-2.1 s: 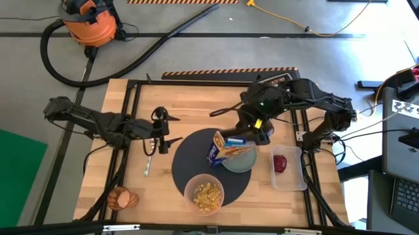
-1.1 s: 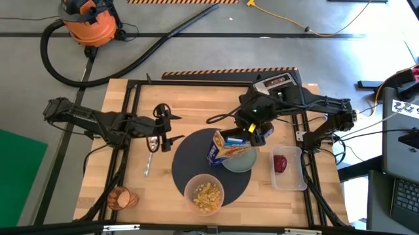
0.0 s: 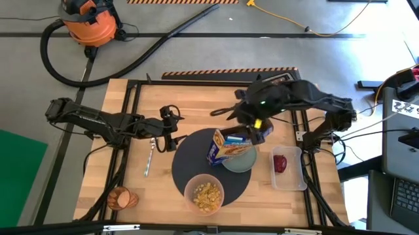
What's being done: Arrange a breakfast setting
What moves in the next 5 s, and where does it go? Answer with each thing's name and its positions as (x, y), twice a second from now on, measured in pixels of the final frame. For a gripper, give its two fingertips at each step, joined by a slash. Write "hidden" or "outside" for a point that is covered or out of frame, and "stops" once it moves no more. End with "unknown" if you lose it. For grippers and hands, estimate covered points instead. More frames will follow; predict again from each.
robot's left gripper: (185, 119)/(188, 135) (184, 116)/(188, 132) (186, 115)/(190, 131) (188, 119)/(191, 135) (202, 130)/(201, 147) (205, 135)/(205, 151) (206, 140)/(207, 158) (211, 137)/(214, 155) (217, 138)/(220, 156) (222, 137)/(225, 153) (224, 139)/(225, 145)
robot's right gripper: (232, 129)/(229, 120) (225, 133)/(223, 127) (224, 121)/(224, 121) (224, 98)/(224, 98) (230, 105)/(229, 100) (243, 118)/(243, 116) (250, 115)/(250, 110) (250, 114)/(251, 110) (250, 111)/(251, 107) stops

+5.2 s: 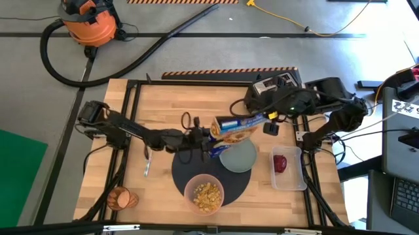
blue cereal box: (232, 134) (214, 115) (198, 103) (194, 98) (182, 89) (165, 88) (159, 87) stops
robot's left gripper: (221, 132)/(223, 138) (203, 117)/(205, 122) (184, 105)/(186, 110) (181, 102)/(183, 107) (173, 90)/(176, 94) (156, 95)/(160, 98) (151, 96)/(154, 99) (154, 99)/(158, 103) (148, 94)/(158, 102) (139, 93)/(149, 102) (141, 102)/(148, 110)
robot's right gripper: (254, 108)/(255, 103) (275, 93)/(277, 89) (254, 131)/(254, 130) (237, 154)/(236, 146) (232, 133)/(234, 123) (233, 124)/(234, 115) (233, 122)/(234, 113) (233, 123)/(234, 114) (234, 124)/(235, 115) (234, 121)/(236, 112) (234, 117)/(237, 108)

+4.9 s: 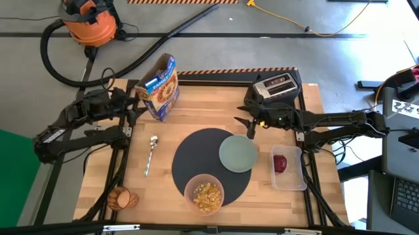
pink bowl of cereal: (204, 195) (204, 195) (204, 195) (204, 195) (204, 195) (203, 194) (201, 194) (194, 192) (201, 179) (198, 170) (198, 166)
robot's left gripper: (141, 100)/(148, 108) (150, 114)/(154, 121) (178, 138)/(180, 147) (194, 162)/(193, 173) (201, 167)/(199, 181) (199, 171)/(198, 183) (199, 173)/(199, 179) (198, 174)/(198, 174) (203, 160)/(203, 160) (200, 152)/(200, 152) (200, 145)/(200, 147)
robot's right gripper: (234, 117)/(237, 108) (234, 118)/(237, 109) (235, 119)/(237, 110) (234, 118)/(237, 110) (238, 122)/(240, 114) (238, 120)/(241, 112) (238, 120)/(241, 112) (238, 120)/(241, 112) (238, 120)/(241, 112) (239, 121)/(242, 113) (239, 129)/(242, 122)

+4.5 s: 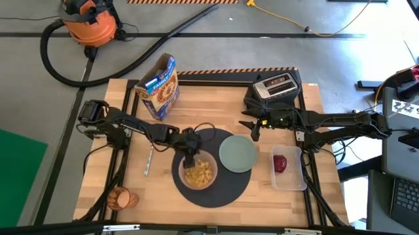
robot's left gripper: (200, 152)/(200, 152) (200, 145)/(200, 147) (198, 137)/(199, 144) (198, 129)/(199, 137) (199, 128)/(200, 135) (203, 114)/(205, 121) (202, 109)/(204, 117) (195, 102)/(198, 109) (194, 100)/(197, 106) (198, 102)/(200, 109) (198, 103)/(201, 110)
robot's right gripper: (239, 121)/(242, 113) (239, 129)/(242, 122) (242, 135)/(246, 128) (243, 142)/(247, 135) (233, 146)/(236, 139) (240, 111)/(245, 103) (267, 83)/(270, 74) (277, 82)/(277, 74) (277, 84)/(278, 75) (275, 84)/(276, 75) (274, 83)/(275, 74)

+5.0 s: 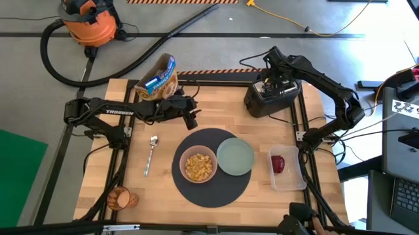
slice of toast: (276, 81) (275, 81) (275, 81) (273, 81) (268, 80) (257, 88) (248, 93) (242, 103) (237, 119) (232, 134) (231, 145)
robot's left gripper: (198, 103)/(201, 110) (198, 103)/(201, 110) (198, 103)/(201, 110) (199, 103)/(201, 109) (217, 99)/(218, 107) (235, 91)/(237, 105) (240, 90)/(241, 105) (240, 92)/(241, 99) (240, 99)/(240, 99) (229, 132)/(229, 133) (230, 146)/(230, 146)
robot's right gripper: (274, 83)/(275, 74) (273, 84)/(273, 78) (274, 84)/(274, 81) (277, 78)/(277, 77) (274, 77)/(274, 76) (264, 88)/(264, 87) (254, 91)/(254, 91) (250, 95)/(250, 94) (250, 93)/(250, 87) (252, 93)/(254, 87) (247, 98)/(249, 92)

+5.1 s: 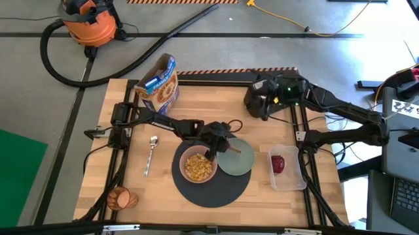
robot's left gripper: (230, 145)/(230, 146) (229, 149)/(227, 152) (229, 143)/(225, 151) (231, 136)/(226, 145) (220, 134)/(215, 143) (224, 137)/(219, 146) (224, 129)/(222, 139) (215, 142)/(214, 153) (209, 149)/(209, 161) (210, 143)/(211, 155) (210, 144)/(211, 155)
robot's right gripper: (247, 99)/(249, 94) (246, 103)/(248, 97) (247, 104)/(249, 98) (253, 103)/(255, 97) (254, 104)/(256, 98) (254, 103)/(256, 97) (263, 109)/(266, 104) (264, 136)/(267, 131) (273, 157)/(278, 152) (279, 162)/(285, 157) (275, 165)/(286, 159)

